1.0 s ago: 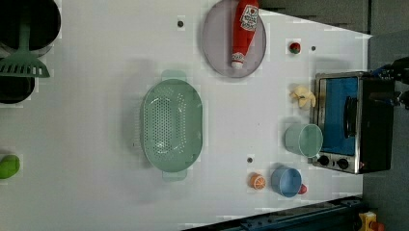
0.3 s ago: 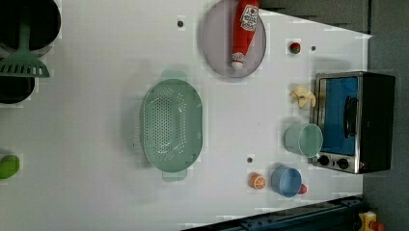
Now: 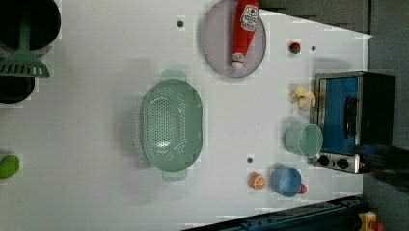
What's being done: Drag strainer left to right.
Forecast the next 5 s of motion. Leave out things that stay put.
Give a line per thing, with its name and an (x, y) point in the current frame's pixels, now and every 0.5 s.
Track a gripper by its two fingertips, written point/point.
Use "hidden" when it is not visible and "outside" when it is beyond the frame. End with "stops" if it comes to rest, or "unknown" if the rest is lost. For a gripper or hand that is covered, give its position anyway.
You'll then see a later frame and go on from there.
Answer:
green oval strainer: (171, 126) (171, 126) (171, 126) (171, 126) (172, 126) (178, 128) (192, 128) (214, 127) (237, 124) (252, 122) (266, 121)
black robot gripper: (355, 149)/(367, 175) (229, 139)/(255, 165) (185, 132)/(200, 163) (176, 124)/(186, 154) (171, 119)/(178, 149) (182, 118)/(188, 147) (199, 113)/(203, 141) (218, 115)/(221, 143) (239, 114)/(242, 141) (252, 113)/(254, 139) (265, 111)/(267, 136)

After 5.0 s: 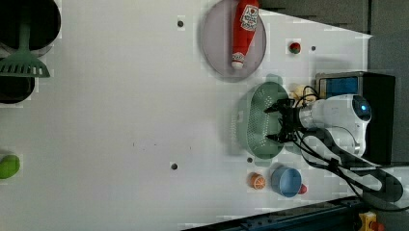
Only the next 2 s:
green oval strainer: (265, 121) (277, 123) stops
black robot gripper: (264, 111)/(266, 136) (275, 113)/(278, 137) (306, 109)/(311, 137) (337, 104)/(344, 136) (353, 102)/(361, 136)

